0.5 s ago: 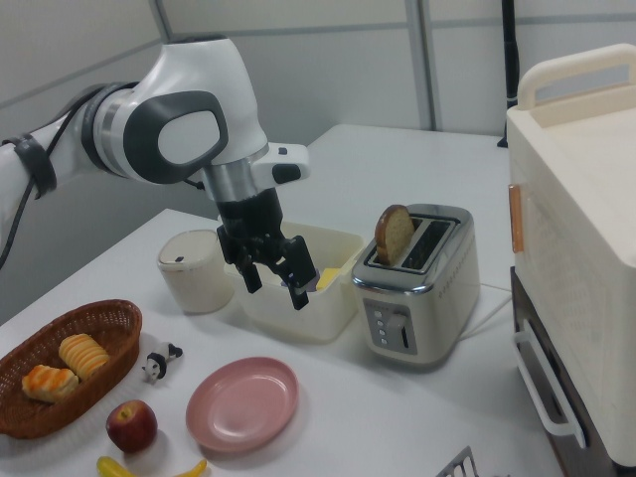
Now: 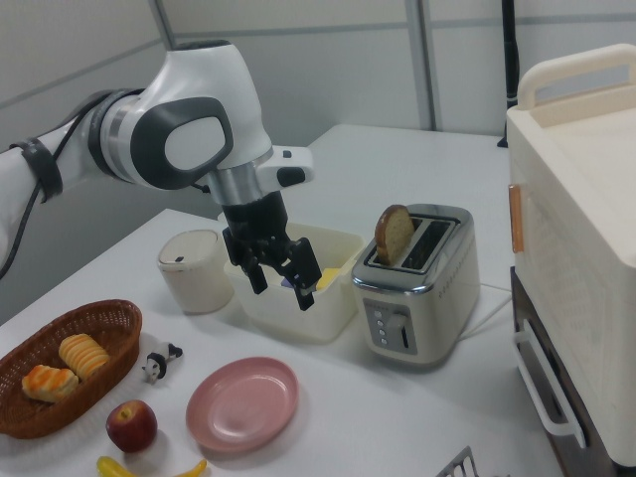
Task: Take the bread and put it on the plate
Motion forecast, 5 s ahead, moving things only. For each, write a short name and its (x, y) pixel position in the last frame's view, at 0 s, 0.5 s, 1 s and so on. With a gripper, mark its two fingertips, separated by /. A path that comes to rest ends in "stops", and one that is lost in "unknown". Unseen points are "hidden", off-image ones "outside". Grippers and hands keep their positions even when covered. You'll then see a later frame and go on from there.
slice of toast: (396, 247) (396, 247) (396, 247) (396, 247) (396, 247) (396, 247) (398, 247) (399, 247) (395, 233) (380, 195) (356, 176)
gripper: (307, 305)/(265, 291) (320, 300)/(277, 287) (332, 295)/(288, 285) (341, 289)/(297, 280) (341, 290)/(297, 280) (364, 264)/(320, 258) (393, 248)/(353, 244) (402, 245)/(371, 242) (392, 243)/(388, 242) (386, 175)/(382, 175) (337, 174)/(334, 173)

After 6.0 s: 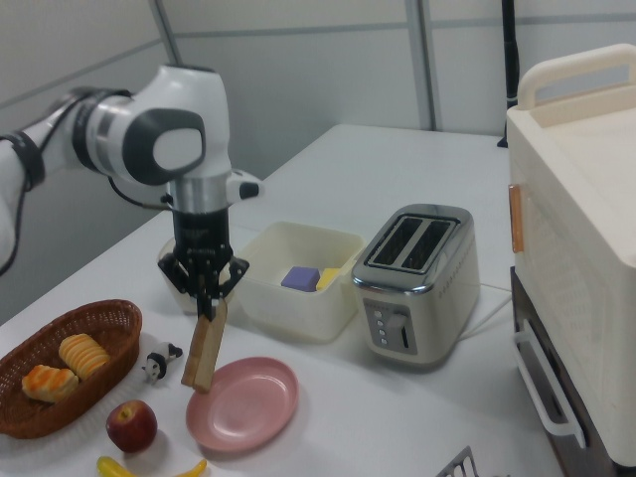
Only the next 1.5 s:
slice of toast: (205, 345) (224, 364) (244, 384) (254, 395)
gripper: (212, 318)/(206, 317) (211, 350)/(202, 349) (285, 355)/(238, 352) (320, 343)/(268, 342)

